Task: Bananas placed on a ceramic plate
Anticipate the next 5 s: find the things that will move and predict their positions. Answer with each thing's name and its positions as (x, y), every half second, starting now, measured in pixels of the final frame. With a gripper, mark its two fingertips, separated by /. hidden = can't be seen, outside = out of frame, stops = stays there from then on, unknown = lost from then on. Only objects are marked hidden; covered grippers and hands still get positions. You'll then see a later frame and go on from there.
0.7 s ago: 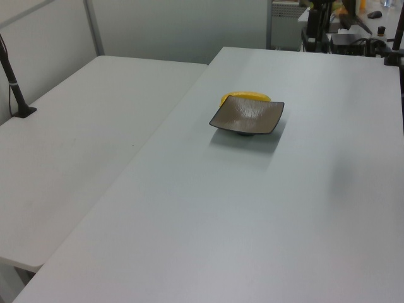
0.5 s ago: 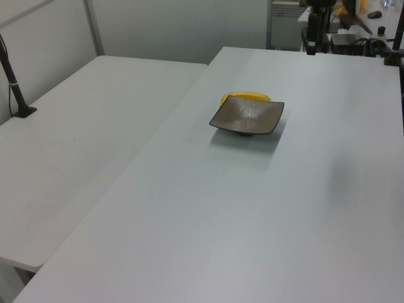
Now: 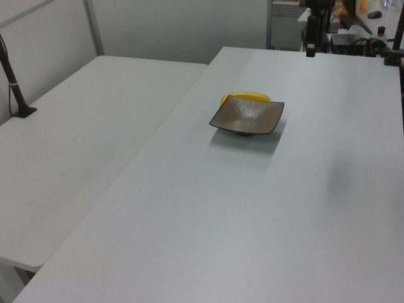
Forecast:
yellow banana: (245, 97) (245, 97) (245, 97) (245, 97) (245, 97) (245, 97) (245, 97) (245, 97) (245, 97) (246, 90) (250, 71)
gripper: (316, 46)/(310, 56) (311, 54)/(305, 64) (299, 51)/(299, 60) (284, 47)/(282, 58) (267, 57)/(262, 69) (258, 74)/(253, 87) (253, 87)/(248, 100) (250, 93)/(247, 102) (249, 96)/(247, 101) (250, 93)/(249, 98) (253, 66)/(251, 72)

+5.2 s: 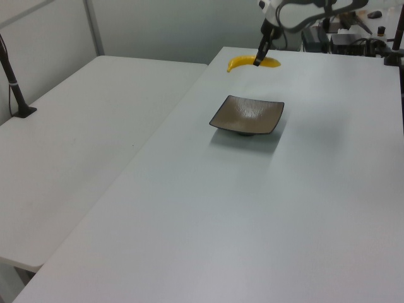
yellow banana: (253, 61) (264, 58) (261, 81) (255, 94) (250, 105) (248, 111) stops
gripper: (257, 60)/(256, 65) (267, 56)/(267, 61) (267, 80)/(265, 85) (262, 93)/(259, 98) (256, 105)/(252, 109) (255, 111)/(252, 116) (256, 111)/(251, 116) (259, 106)/(249, 116) (258, 97)/(248, 107) (290, 50)/(281, 58) (316, 50)/(305, 58)

